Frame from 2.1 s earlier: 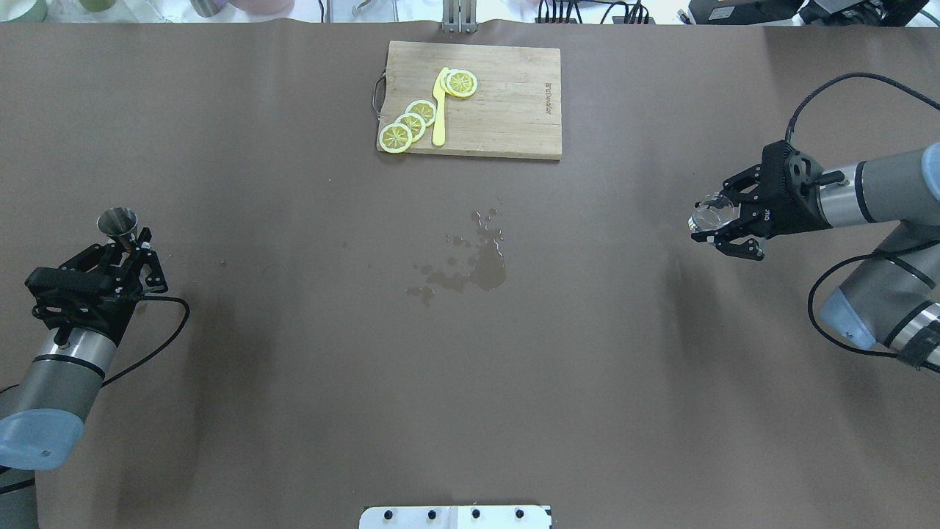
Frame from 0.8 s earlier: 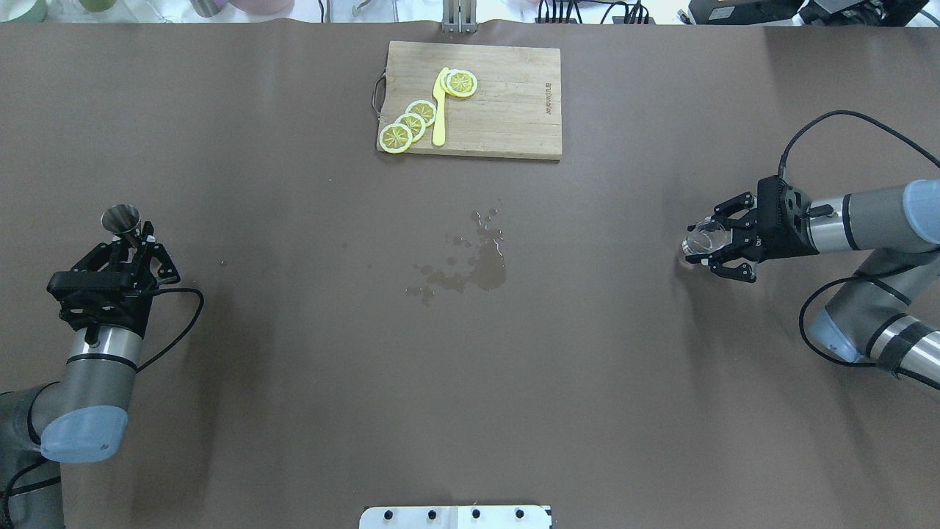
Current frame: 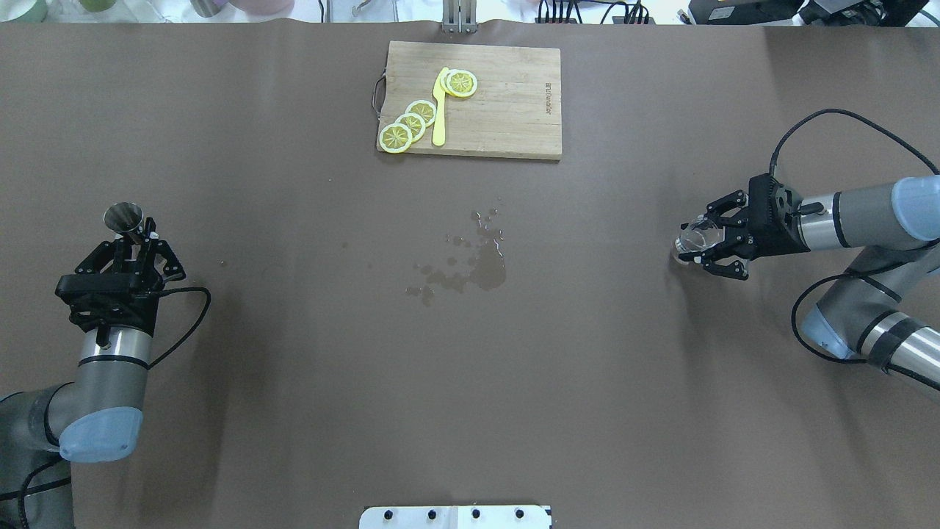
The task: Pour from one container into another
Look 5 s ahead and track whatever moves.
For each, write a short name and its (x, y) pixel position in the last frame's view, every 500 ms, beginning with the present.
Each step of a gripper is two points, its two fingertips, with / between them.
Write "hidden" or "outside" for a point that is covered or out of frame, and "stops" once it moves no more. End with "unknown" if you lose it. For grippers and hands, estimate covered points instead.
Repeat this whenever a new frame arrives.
metal jigger: (141, 232) (147, 242) (153, 252) (156, 259) (158, 262) (160, 265) (163, 269) (166, 273) (167, 284) stops
small clear glass cup: (695, 242) (686, 253) (677, 264) stops
robot's left gripper: (136, 221)/(151, 221) (146, 236)/(160, 236) (150, 242)/(164, 241) (159, 249)/(172, 248) (161, 253)/(175, 252) (161, 254)/(175, 253) (166, 258)/(179, 258) (168, 261)/(181, 260) (167, 267)/(190, 265) (149, 275)/(203, 273) (144, 287)/(204, 285)
robot's right gripper: (677, 256)/(679, 230) (666, 264)/(668, 238) (661, 275)/(662, 249) (660, 280)/(661, 253) (664, 287)/(666, 238) (665, 281)/(668, 232) (681, 262)/(687, 212) (695, 214)/(709, 170) (741, 154)/(767, 120) (801, 125)/(838, 102) (864, 122)/(911, 109)

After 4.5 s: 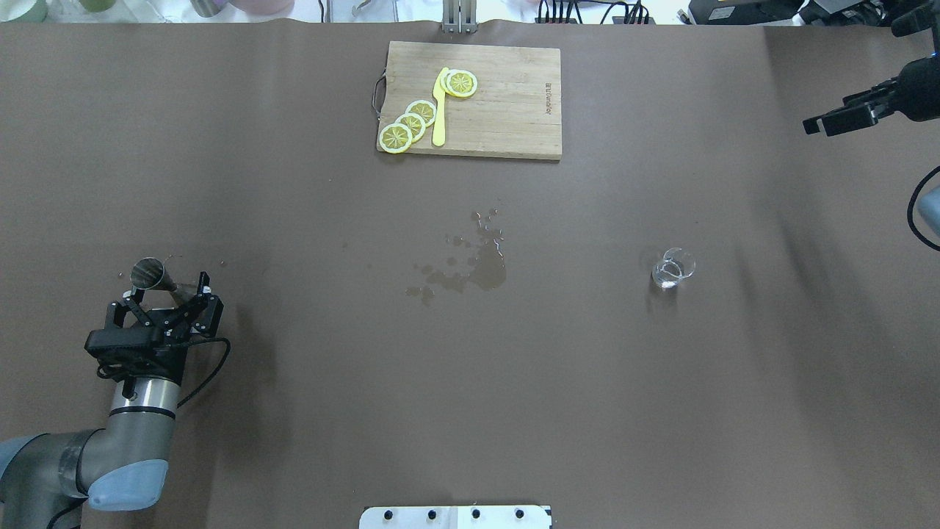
robot's left gripper: (148, 276)/(203, 273) (144, 288)/(204, 287) (121, 300)/(183, 301) (104, 296)/(168, 297) (106, 293)/(169, 293) (101, 269)/(164, 272) (104, 236)/(164, 239) (128, 224)/(179, 233) (64, 228)/(118, 228) outside/(28, 235) outside
robot's right gripper: (805, 125)/(842, 103) (868, 122)/(915, 110) (938, 129)/outside outside outside outside outside outside stops

